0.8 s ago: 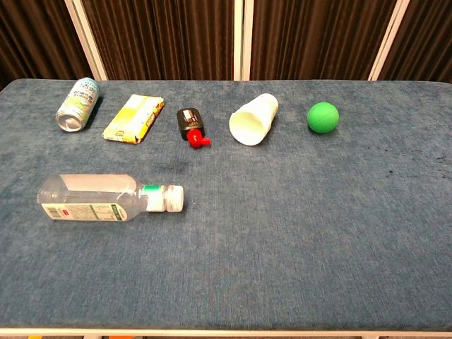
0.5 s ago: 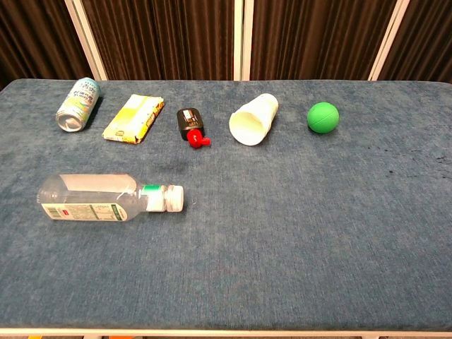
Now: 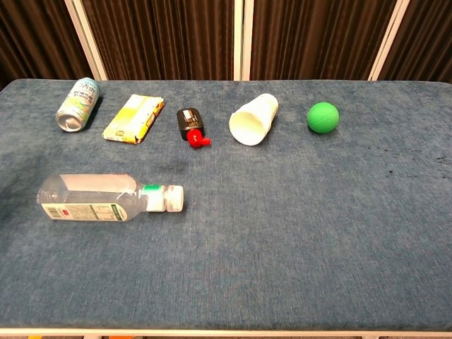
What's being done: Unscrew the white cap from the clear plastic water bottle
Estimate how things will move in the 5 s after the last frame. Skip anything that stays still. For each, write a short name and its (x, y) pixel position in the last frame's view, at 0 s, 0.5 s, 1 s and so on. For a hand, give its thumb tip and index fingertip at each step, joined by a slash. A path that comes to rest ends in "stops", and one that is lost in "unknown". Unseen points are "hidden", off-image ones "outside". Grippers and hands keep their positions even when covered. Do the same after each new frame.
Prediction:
clear plastic water bottle: (105, 198) (105, 198) (107, 193) (136, 152) (195, 89) (221, 76) (225, 74) (229, 75) (230, 79) stops
white bottle cap: (175, 198) (175, 198) (179, 191) (210, 129) (276, 32) (305, 10) (308, 7) (313, 9) (315, 14) (315, 15) (319, 13)
left robot hand: outside outside (89, 216)/(116, 165) (114, 177)/(126, 129) (166, 126)/(175, 68) (194, 114)/(200, 57) (198, 112)/(204, 55) (202, 114)/(207, 57) (204, 116)/(209, 59) stops
right robot hand: outside outside outside outside outside (392, 30)/(399, 0) (366, 47)/(369, 0) (363, 52)/(364, 0) (364, 57)/(364, 0) (366, 59)/(364, 0) (354, 31)/(343, 0)

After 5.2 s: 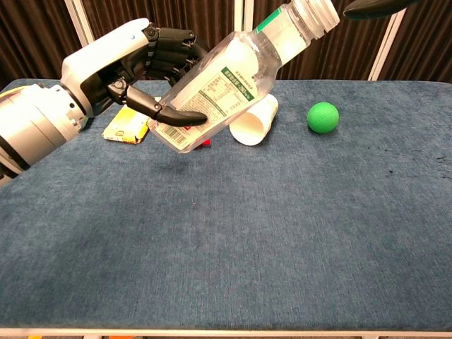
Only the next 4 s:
clear plastic water bottle: (234, 79) (237, 78) (237, 77) (220, 84) (171, 124) (142, 160) (131, 169) stops
white bottle cap: (322, 12) (326, 9) (329, 6) (348, 4) (385, 29) (367, 105) (321, 165) (273, 195) (258, 196)
left robot hand: (207, 119)/(213, 59) (209, 118)/(215, 58) (209, 117)/(215, 58) (194, 121)/(199, 66) (150, 148)/(160, 102) (119, 177)/(138, 138) (81, 159)/(100, 100) (31, 139)/(44, 66) outside
right robot hand: (345, 13)/(328, 0) (334, 19)/(319, 0) (330, 18)/(317, 0) (349, 13)/(335, 0) (388, 49)/(371, 15) (371, 121)/(356, 92) (324, 179)/(311, 154) (354, 166)/(331, 116) (427, 124)/(404, 44)

